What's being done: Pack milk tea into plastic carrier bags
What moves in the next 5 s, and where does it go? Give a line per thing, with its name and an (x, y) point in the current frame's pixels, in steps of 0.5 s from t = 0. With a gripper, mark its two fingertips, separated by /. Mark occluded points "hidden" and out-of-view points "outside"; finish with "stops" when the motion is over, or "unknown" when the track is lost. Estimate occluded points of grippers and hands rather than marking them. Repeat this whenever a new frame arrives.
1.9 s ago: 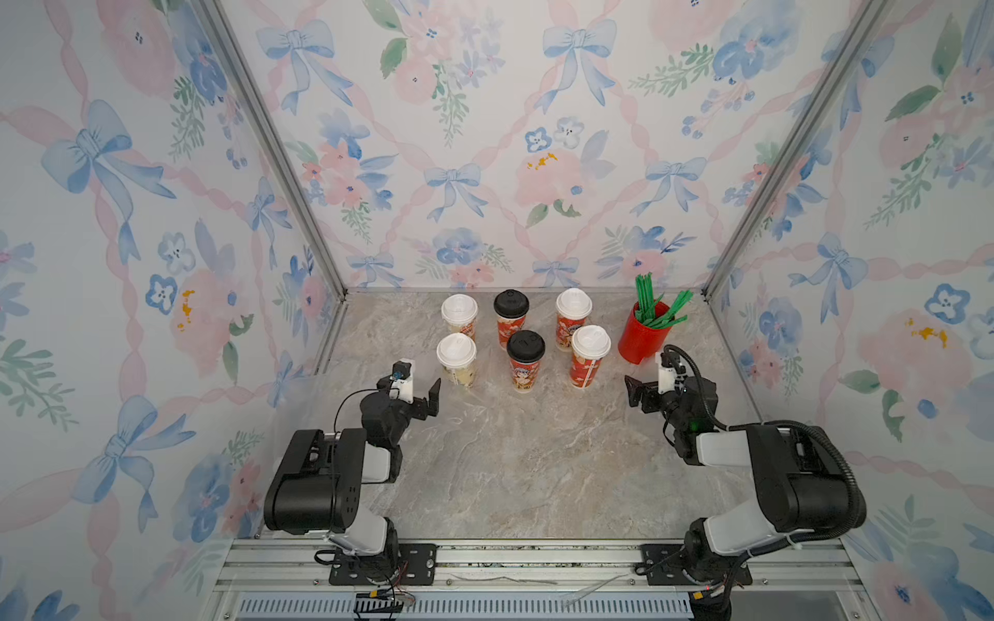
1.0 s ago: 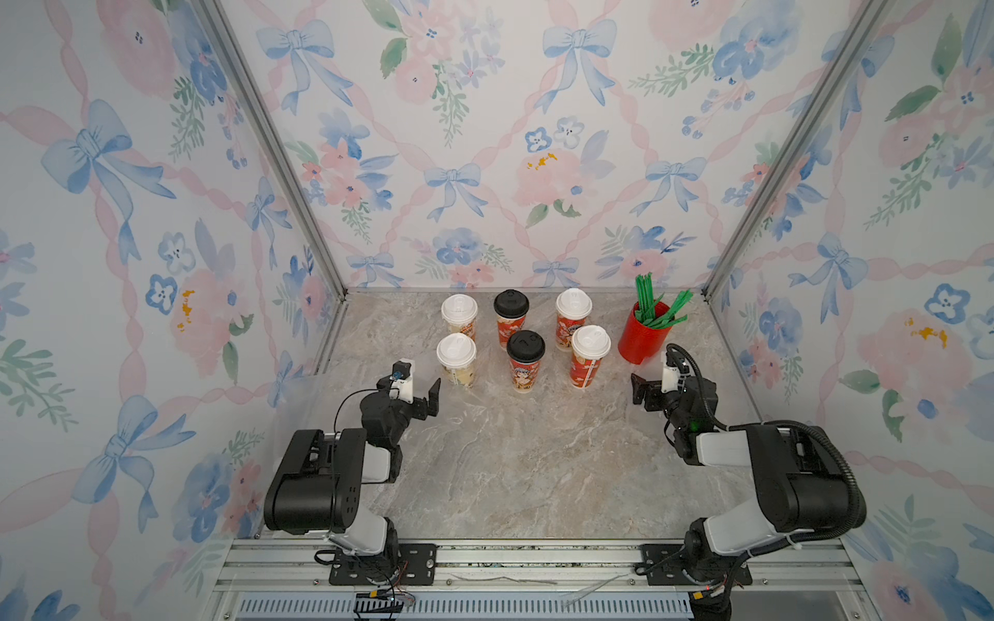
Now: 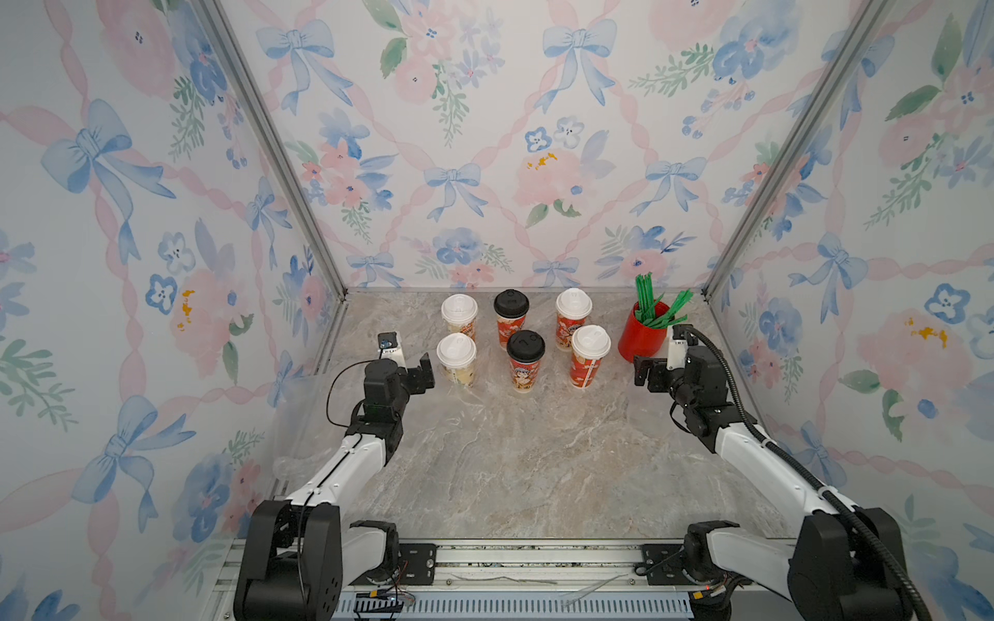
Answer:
clear plastic carrier bag: hidden hidden hidden hidden (597, 360) (552, 403) (536, 430) (535, 436) (536, 440) (524, 441) (514, 431)
robot's left gripper: (390, 359)/(427, 356) (414, 383)/(445, 378) (426, 382)/(455, 376) (435, 366)/(462, 363) (444, 346)/(473, 346) (457, 347)/(483, 351) (475, 383)/(495, 381) (486, 393)/(497, 393) (484, 395)/(499, 395) (496, 395)/(496, 395) (498, 376)/(498, 376)
robot's right gripper: (635, 358)/(673, 359) (628, 400)/(662, 404) (635, 415)/(641, 415) (648, 378)/(648, 378) (587, 416)/(587, 416) (564, 463)/(564, 463) (559, 489)/(559, 489) (562, 484)/(562, 483) (559, 488)/(559, 487) (561, 492)/(558, 480) (565, 467)/(578, 430)

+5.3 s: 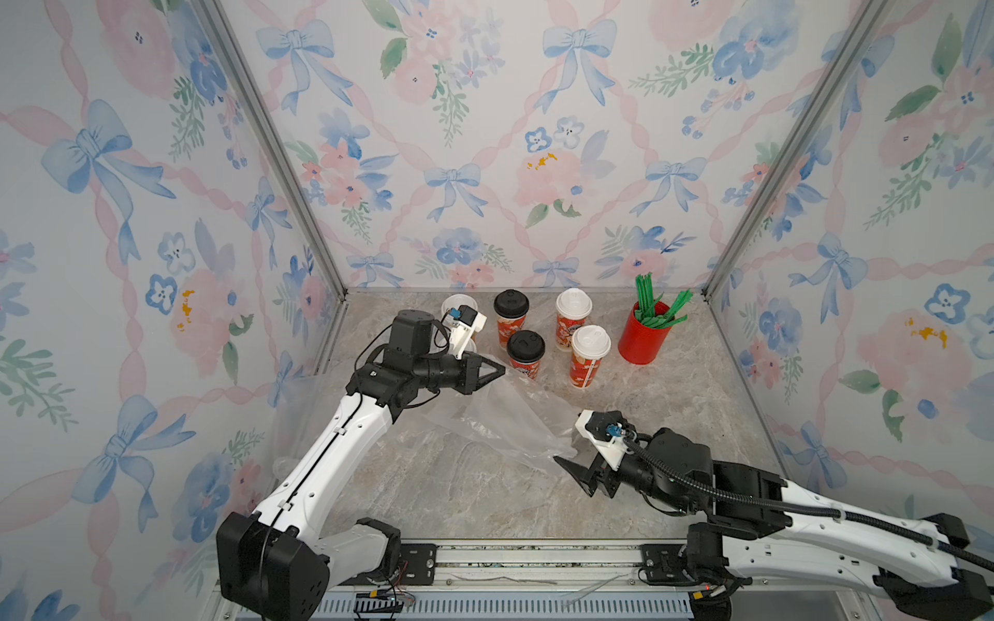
clear plastic carrier bag: (514, 419) (518, 383) (544, 393) (562, 407) (561, 408) (560, 408) (559, 413) (557, 420) (550, 417) (546, 406) (544, 406)
robot's left gripper: (504, 370)/(504, 370) (505, 358)/(506, 358) (551, 395)/(551, 395) (573, 424)/(573, 424) (578, 428)/(580, 430) (564, 379)/(580, 394) (542, 365)/(567, 392) (540, 391)/(560, 412) (549, 408)/(550, 409) (532, 395)/(532, 395) (528, 397)/(528, 397)
robot's right gripper: (555, 457)/(578, 418) (564, 504)/(573, 454) (578, 403)/(601, 410) (577, 397)/(599, 419) (575, 400)/(591, 415) (588, 407)/(592, 409) (584, 406)/(586, 406) (578, 421)/(579, 421) (577, 417)/(582, 415) (562, 406)/(597, 404) (547, 410)/(570, 413)

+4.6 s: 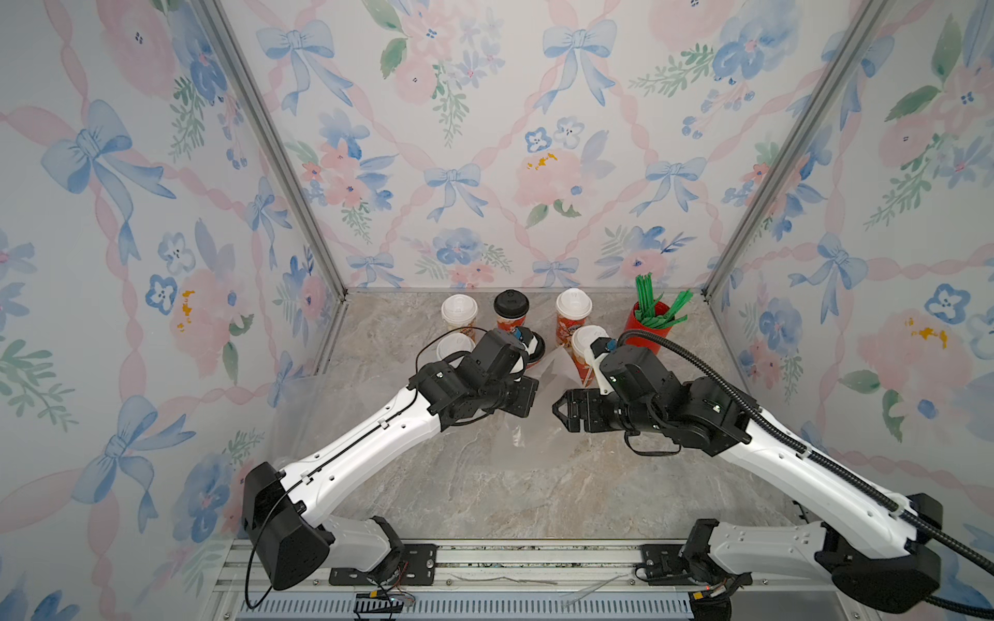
clear plastic carrier bag: (545, 404) (544, 407) (540, 408) (536, 410) (531, 408) (525, 407) (528, 410) (530, 405) stops
robot's left gripper: (532, 393)/(532, 393) (524, 398)/(524, 398) (498, 407)/(499, 407) (505, 408)/(505, 408) (510, 404)/(510, 404) (505, 402)/(505, 402) (493, 404)/(494, 404) (493, 373)/(510, 376) (487, 369)/(513, 377) (477, 356)/(501, 363) (481, 365)/(510, 373)
robot's right gripper: (555, 408)/(591, 406) (550, 409)/(566, 411) (581, 414)/(581, 414) (551, 413)/(575, 413) (523, 393)/(553, 394) (527, 389)/(534, 389) (553, 393)/(556, 392) (548, 397)/(557, 396) (550, 398)/(555, 397) (556, 395)/(556, 395) (566, 395)/(566, 395)

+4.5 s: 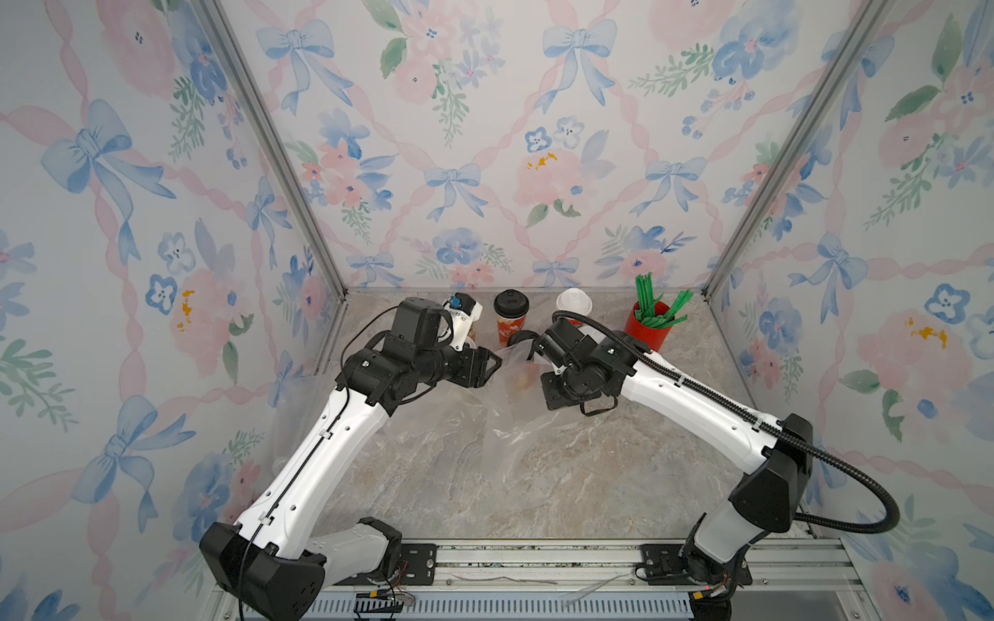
clear plastic carrier bag: (520, 401) (524, 403) (528, 405) (531, 407) stops
robot's left gripper: (477, 356)/(501, 363) (481, 365)/(510, 373) (513, 369)/(544, 383) (506, 372)/(532, 382) (506, 396)/(516, 400) (518, 394)/(518, 394) (509, 390)/(530, 397) (515, 406)/(529, 410) (515, 410)/(515, 410) (497, 399)/(505, 401) (487, 371)/(509, 377)
robot's right gripper: (556, 395)/(556, 395) (566, 395)/(566, 395) (563, 396)/(563, 396) (556, 393)/(556, 393) (557, 396)/(557, 396) (564, 393)/(580, 390) (566, 393)/(574, 392) (552, 402)/(576, 399) (565, 401)/(566, 400) (580, 406)/(580, 406) (572, 408)/(573, 408)

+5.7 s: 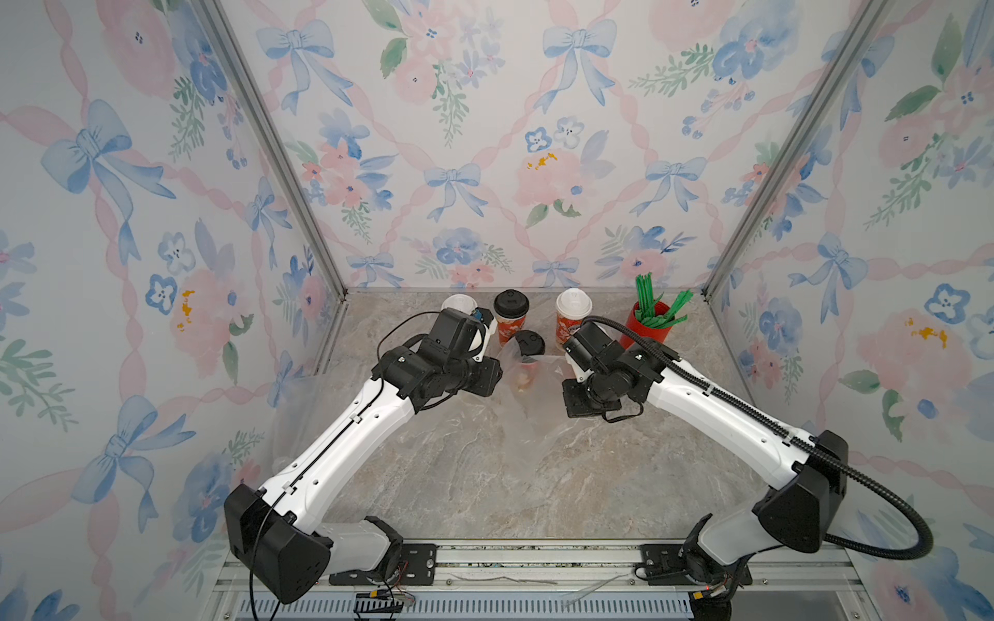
robot's left gripper: (484, 370)/(501, 375) (492, 367)/(502, 370) (490, 373)/(517, 380) (480, 365)/(508, 370) (507, 359)/(541, 369) (503, 375)/(541, 387) (502, 393)/(512, 396) (504, 415)/(505, 415) (510, 392)/(510, 392) (514, 384)/(514, 384) (516, 384)/(516, 384)
robot's right gripper: (571, 409)/(572, 409) (569, 410)/(572, 409) (574, 408)/(575, 408) (581, 408)/(581, 408) (571, 404)/(572, 404) (571, 399)/(571, 399) (571, 399)/(571, 399) (573, 400)/(573, 400) (569, 409)/(571, 410) (569, 386)/(592, 390) (590, 345)/(617, 345)

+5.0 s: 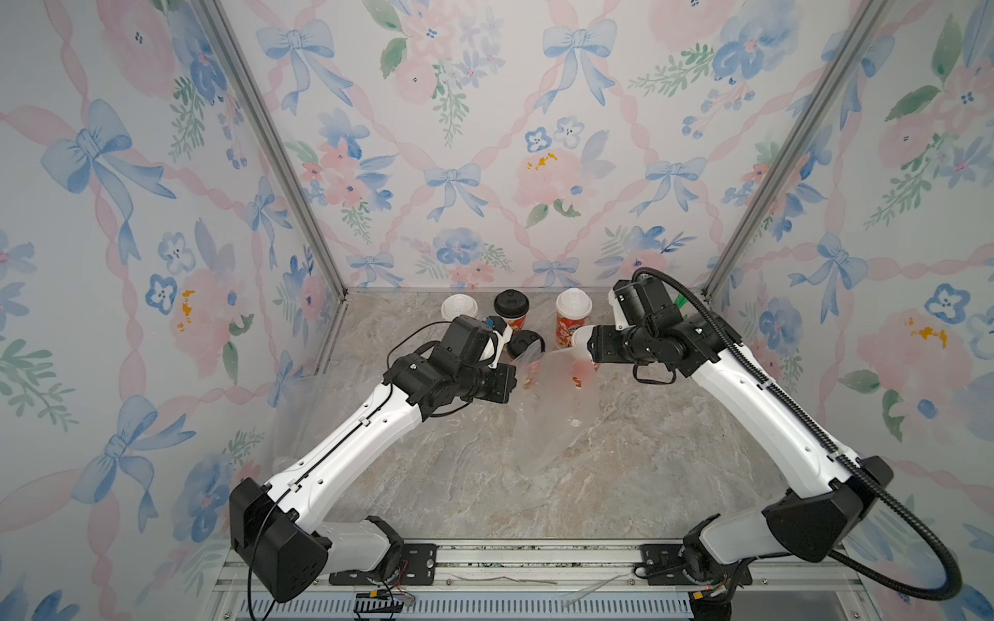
red milk tea cup with white lid: (587, 356) (587, 356) (587, 356) (590, 356) (598, 356) (605, 357) (606, 357) (617, 360) (623, 351) (596, 350) (561, 351)
robot's right gripper: (590, 345)/(617, 345) (584, 328)/(615, 328) (578, 335)/(608, 334) (577, 335)/(604, 333) (595, 335)/(621, 336) (594, 340)/(625, 340) (597, 340)/(624, 341) (610, 341)/(639, 340) (626, 332)/(659, 330) (617, 323)/(652, 319) (564, 326)/(597, 318)

